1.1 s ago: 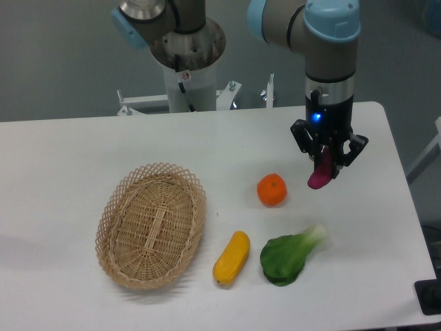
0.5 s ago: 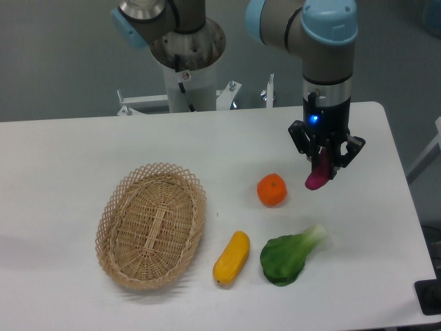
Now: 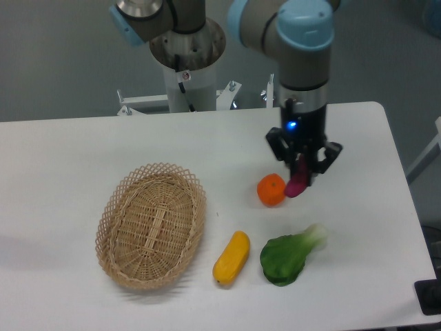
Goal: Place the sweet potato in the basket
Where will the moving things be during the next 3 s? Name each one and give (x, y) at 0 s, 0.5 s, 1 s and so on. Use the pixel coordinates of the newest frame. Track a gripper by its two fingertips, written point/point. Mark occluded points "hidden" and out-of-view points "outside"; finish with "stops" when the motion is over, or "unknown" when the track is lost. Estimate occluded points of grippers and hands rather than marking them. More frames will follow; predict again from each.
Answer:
purple sweet potato: (298, 177) (225, 203) (169, 222) (153, 224) (153, 218) (156, 223) (156, 223)
gripper: (311, 181)/(300, 177) (235, 202)/(224, 199) (168, 229)/(158, 227) (160, 228)/(151, 224) (160, 225)/(152, 220) (166, 236)/(138, 220) (194, 240)/(156, 233)

